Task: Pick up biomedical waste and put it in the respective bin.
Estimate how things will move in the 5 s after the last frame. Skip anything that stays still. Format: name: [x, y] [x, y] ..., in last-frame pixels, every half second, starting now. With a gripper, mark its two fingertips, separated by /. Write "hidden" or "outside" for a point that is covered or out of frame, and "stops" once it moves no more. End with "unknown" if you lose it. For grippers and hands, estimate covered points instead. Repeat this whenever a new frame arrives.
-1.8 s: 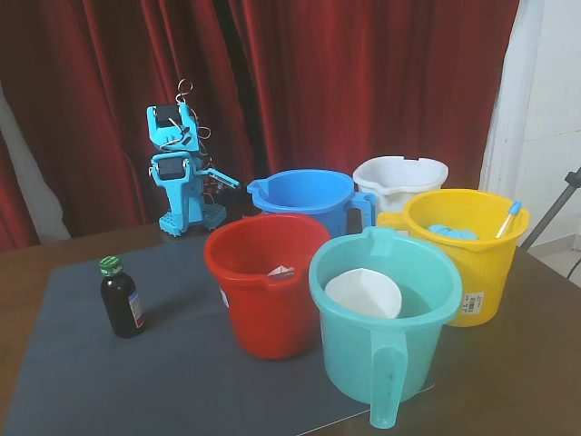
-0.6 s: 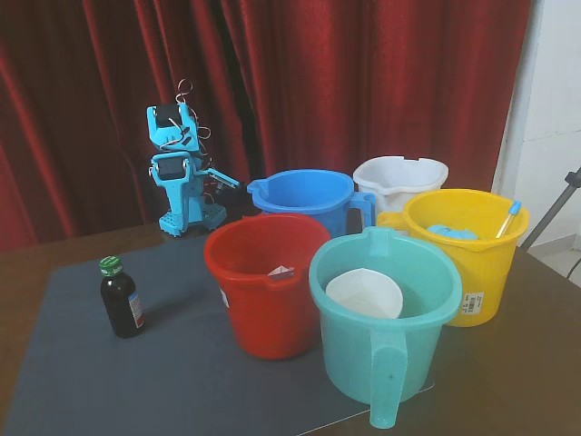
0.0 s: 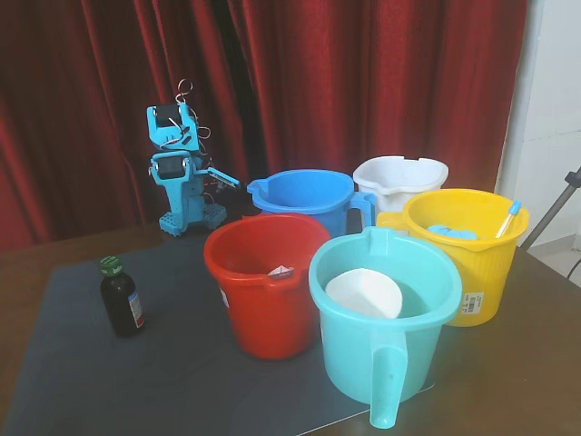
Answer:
gripper: [185, 232]/[185, 232] [155, 176]/[155, 176] [148, 184]/[142, 183] [143, 216]/[128, 225] [122, 232]/[102, 248] [111, 247]/[90, 266] [112, 262]/[96, 278] [113, 276]/[98, 294] [113, 276]/[100, 293] [110, 278]/[107, 282] [114, 277]/[95, 300]

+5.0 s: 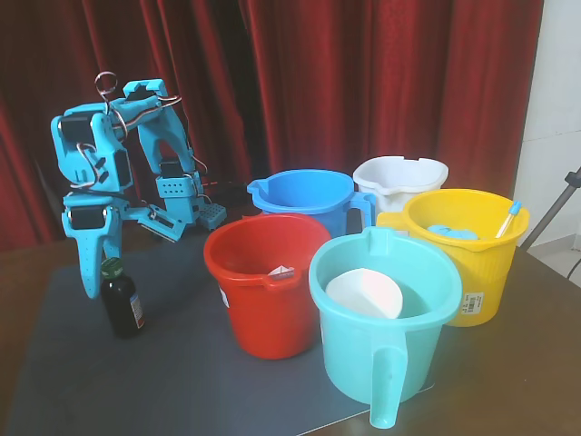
dark medicine bottle with green cap: [122, 299] [122, 299] [122, 299] [123, 298] [116, 297] [143, 248] [203, 183] [261, 117] [256, 105] [269, 118] [282, 131]
gripper: [114, 277]/[95, 300] [118, 281]/[102, 302] [121, 288]/[106, 310] [121, 291]/[110, 306] [117, 290]/[108, 301] [137, 259]/[126, 269] [211, 176]/[203, 168] [255, 120]/[251, 108] [256, 109]/[255, 96] [286, 109]/[291, 97] [286, 128]/[292, 120]

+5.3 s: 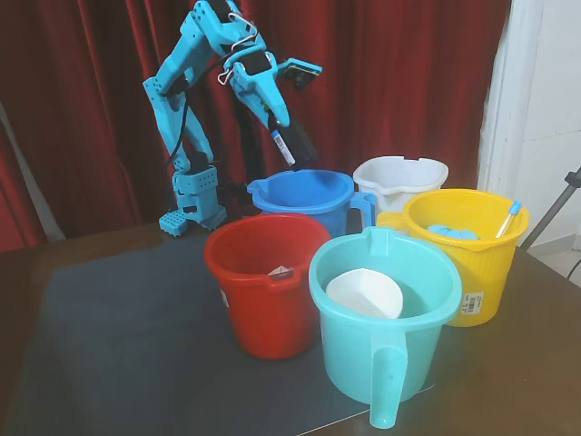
dark medicine bottle with green cap: [290, 139] [284, 145] [277, 163] [282, 161] hidden hidden hidden hidden hidden hidden hidden
gripper: [281, 137]/[287, 131] [276, 137]/[282, 130] [270, 162]/[277, 160] [270, 162]/[276, 161] [279, 155]/[289, 153] [281, 147]/[291, 141] [208, 83]/[208, 80] [182, 150]/[181, 148] [189, 215]/[188, 214] [193, 233]/[192, 233] [192, 231]/[191, 231]

